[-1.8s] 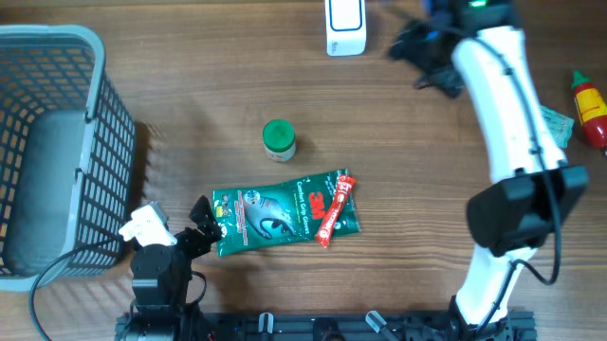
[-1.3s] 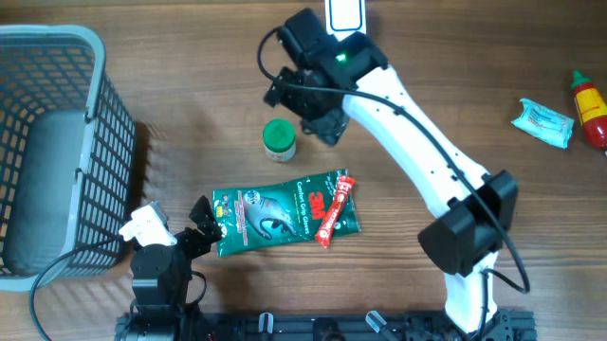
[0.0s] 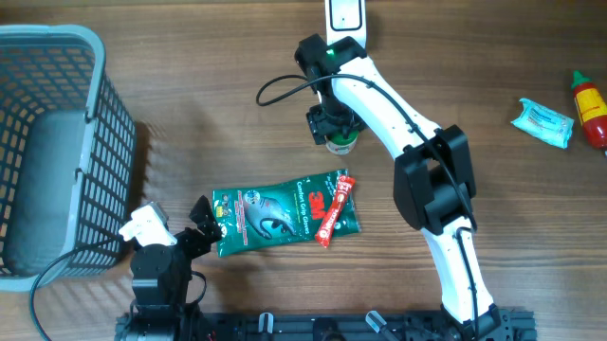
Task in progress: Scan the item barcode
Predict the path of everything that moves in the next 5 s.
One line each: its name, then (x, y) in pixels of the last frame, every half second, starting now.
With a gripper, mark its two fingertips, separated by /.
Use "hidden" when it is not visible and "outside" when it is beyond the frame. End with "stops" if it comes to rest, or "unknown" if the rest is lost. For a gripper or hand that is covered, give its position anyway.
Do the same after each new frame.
small jar with green lid: (341, 134) (341, 134) (340, 134) (352, 143) (366, 153) (368, 157) (368, 157) (365, 157) (362, 148) (363, 125) (363, 103)
robot's right gripper: (324, 142)/(357, 128) (317, 102)/(364, 113) (317, 119)/(353, 143) (327, 141)/(352, 157) (346, 160)/(377, 172) (349, 156)/(381, 166) (349, 156)/(381, 166) (349, 156)/(381, 166) (340, 155)/(369, 168) (340, 155)/(369, 168) (342, 120)/(372, 129)

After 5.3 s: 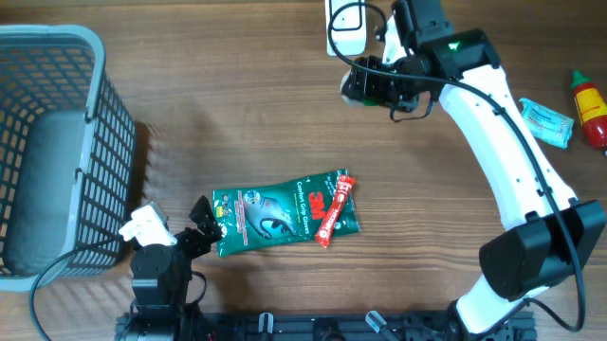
small jar with green lid: (363, 89) hidden (340, 13) hidden (519, 89) hidden hidden (538, 93) stops
red stick sachet: (335, 211) (335, 211) (335, 211) (335, 211) (335, 211) (335, 211) (335, 211) (335, 211) (340, 217) (322, 174) (292, 209)
green 3M glove packet: (285, 212) (285, 212) (285, 212) (285, 212) (285, 212) (285, 212) (285, 212) (285, 212) (298, 214) stops
light blue wipes pack: (543, 122) (543, 122) (543, 122) (543, 122) (543, 125) (550, 130) (557, 135) stops
robot's right gripper: (345, 89)/(375, 97) (351, 11)/(382, 16) (335, 1)/outside (407, 17)/(437, 27) (497, 63)/(513, 88) (524, 67)/(542, 108) (440, 86)/(483, 124) (324, 195)/(365, 208) (328, 216)/(350, 221) (321, 176)/(322, 176) (294, 214)/(294, 213)

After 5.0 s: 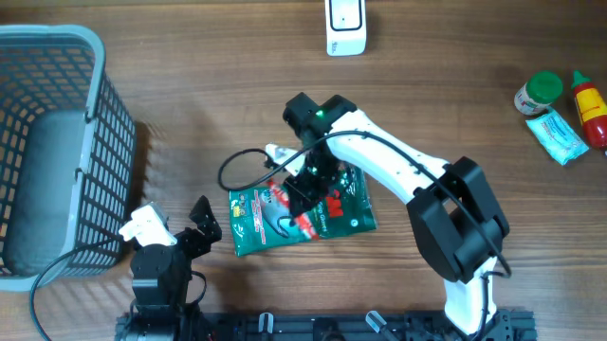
red stick sachet: (292, 209) (258, 208) (306, 203) (306, 203) (306, 204) (306, 204) (306, 203) (308, 202) (307, 201) (304, 202) (301, 203)
robot's right gripper: (294, 214)/(294, 213) (257, 216)/(257, 216) (309, 216)/(332, 202) (301, 173)/(302, 173) (288, 184)/(288, 184) (294, 190)/(294, 190) (294, 194)/(297, 199) (272, 184)/(307, 209) (302, 198)/(345, 182) (302, 209)/(328, 187) (321, 210)/(325, 206)

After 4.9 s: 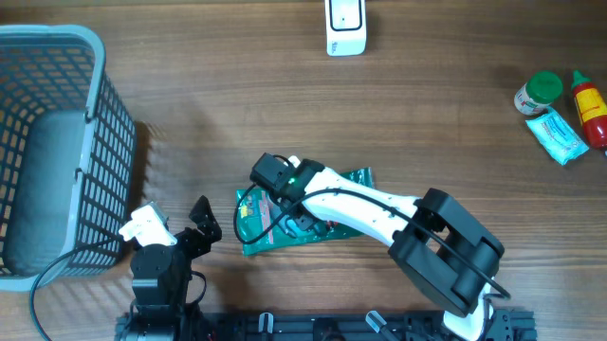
red stick sachet: (305, 203) (285, 203) (277, 160) (271, 149) (280, 135) (298, 121) (316, 106) (334, 57) (406, 49) (528, 87) (535, 91)
green 3M glove packet: (308, 211) (323, 216) stops
light blue wipes pack: (557, 135) (557, 135) (557, 135) (557, 135) (557, 135) (557, 135) (557, 135) (557, 135) (557, 135) (564, 143) (564, 150)
robot's right gripper: (313, 211)/(327, 198) (293, 213)/(293, 212) (278, 175)/(278, 174) (267, 161)/(267, 160) (262, 143)/(262, 142) (262, 145)/(261, 145) (318, 114)/(318, 115) (334, 39)/(335, 39) (365, 59)/(365, 59) (515, 86)/(549, 99) (462, 47)/(514, 71)

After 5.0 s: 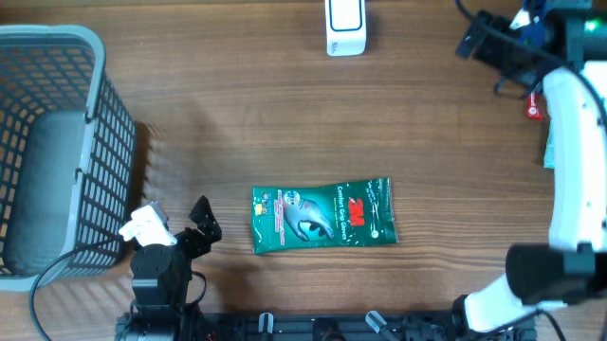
green 3M glove packet: (323, 216) (323, 216) (322, 215) (309, 217) (349, 168) (362, 177) (353, 171) (336, 161) (320, 151) (318, 172) (317, 178)
robot's right gripper: (462, 47)/(514, 71) (321, 232)/(359, 205) (311, 263)/(333, 222) (328, 225)/(328, 224) (349, 182)/(353, 182) (325, 173)/(368, 158) (335, 199)/(370, 175) (345, 200)/(346, 199) (315, 155)/(315, 155) (307, 171)/(333, 163) (312, 163)/(350, 148)

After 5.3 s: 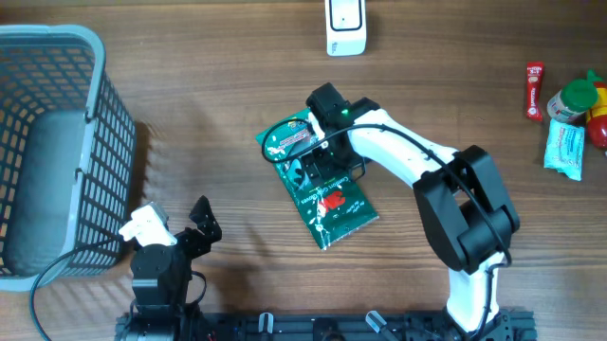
green 3M glove packet: (318, 178) (333, 181) (317, 162) (289, 134) (291, 146) (289, 134) (293, 146) (294, 162) (323, 128) (352, 94) (376, 66)
robot's right gripper: (314, 180)/(351, 163) (349, 201)/(351, 202) (298, 174)/(299, 176) (283, 147)/(284, 149) (286, 152)/(287, 154) (283, 135)/(284, 137) (289, 155)/(289, 155) (268, 150)/(267, 148) (271, 156)/(270, 154) (368, 132)/(369, 132) (373, 69)/(375, 70)

